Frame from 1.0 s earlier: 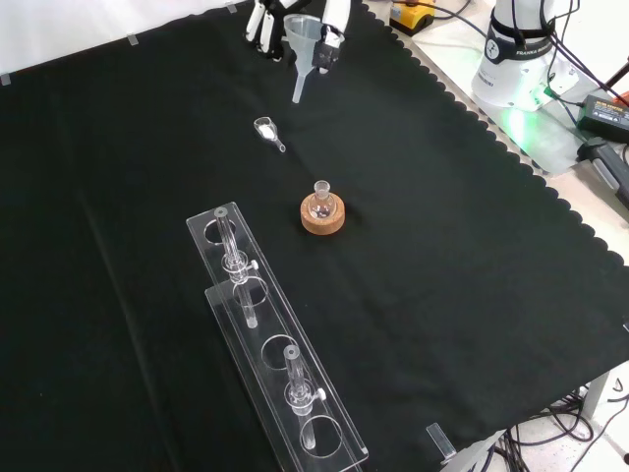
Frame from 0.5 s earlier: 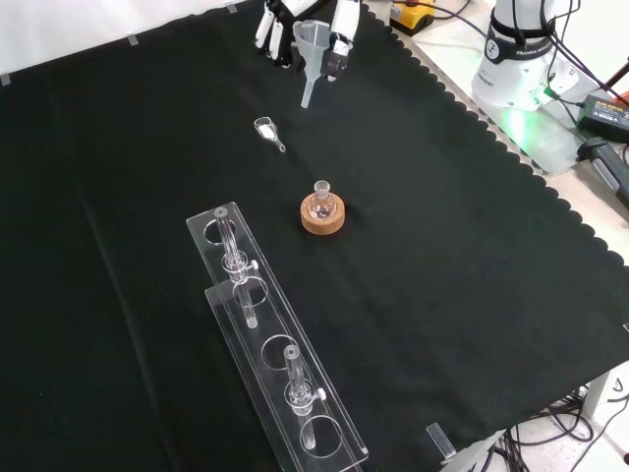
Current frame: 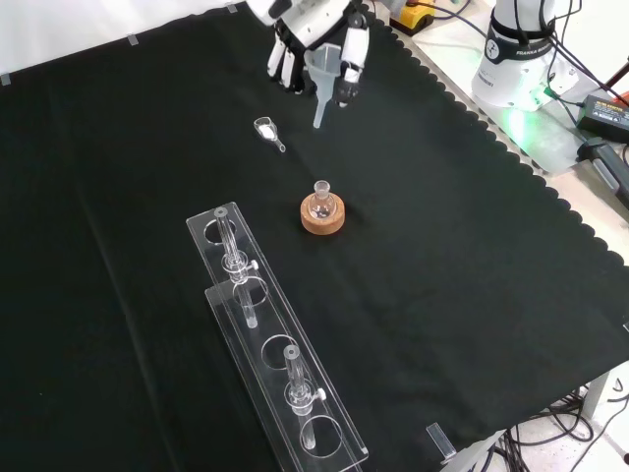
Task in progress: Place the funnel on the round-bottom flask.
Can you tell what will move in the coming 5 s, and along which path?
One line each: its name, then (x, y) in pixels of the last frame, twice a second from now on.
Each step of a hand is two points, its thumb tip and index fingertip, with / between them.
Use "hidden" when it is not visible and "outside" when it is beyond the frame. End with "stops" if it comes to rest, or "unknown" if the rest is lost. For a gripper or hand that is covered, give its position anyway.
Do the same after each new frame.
translucent plastic funnel: (324, 75) (329, 110) (323, 137) (319, 139) (318, 144) (316, 153) (315, 159) (316, 164) stops
white five-fingered robot hand: (343, 101)/(313, 88) (348, 141)/(316, 130) (342, 169)/(312, 157) (337, 172)/(307, 159) (335, 175)/(306, 162) (332, 183)/(304, 170) (335, 185)/(300, 174) (339, 182)/(296, 176) (340, 183)/(294, 179) (332, 166)/(279, 163) (317, 135)/(257, 134)

